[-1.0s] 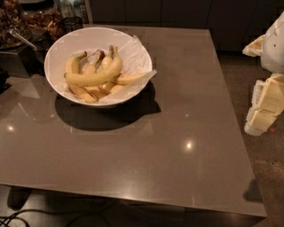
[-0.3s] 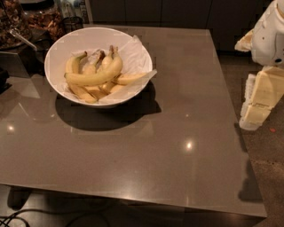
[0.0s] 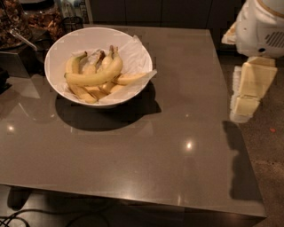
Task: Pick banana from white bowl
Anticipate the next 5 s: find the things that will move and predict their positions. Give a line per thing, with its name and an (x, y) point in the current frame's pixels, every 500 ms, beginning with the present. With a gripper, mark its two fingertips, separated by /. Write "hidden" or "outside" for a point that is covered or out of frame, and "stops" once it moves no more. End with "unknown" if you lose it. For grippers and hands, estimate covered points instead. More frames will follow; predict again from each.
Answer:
robot gripper: (238, 120)/(223, 41) (221, 115)/(203, 39) (203, 117)/(186, 43) (177, 113)/(161, 48) (168, 108)/(151, 47) (160, 100)/(144, 43) (146, 91)/(130, 40) (133, 87)/(117, 41) (122, 84)/(104, 44) (113, 84)/(98, 53) (109, 88)/(95, 62)

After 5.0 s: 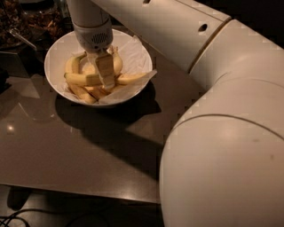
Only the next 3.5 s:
yellow banana: (99, 74) (99, 74) (99, 74) (100, 72) (101, 71) (97, 61) (83, 54) (72, 50)
robot gripper: (109, 88)/(95, 62) (107, 89)/(98, 67) (107, 88)/(99, 68) (107, 86)/(100, 67) (107, 83)/(102, 66) (106, 76)/(100, 57) (96, 69)/(89, 49) (87, 66)/(79, 45)

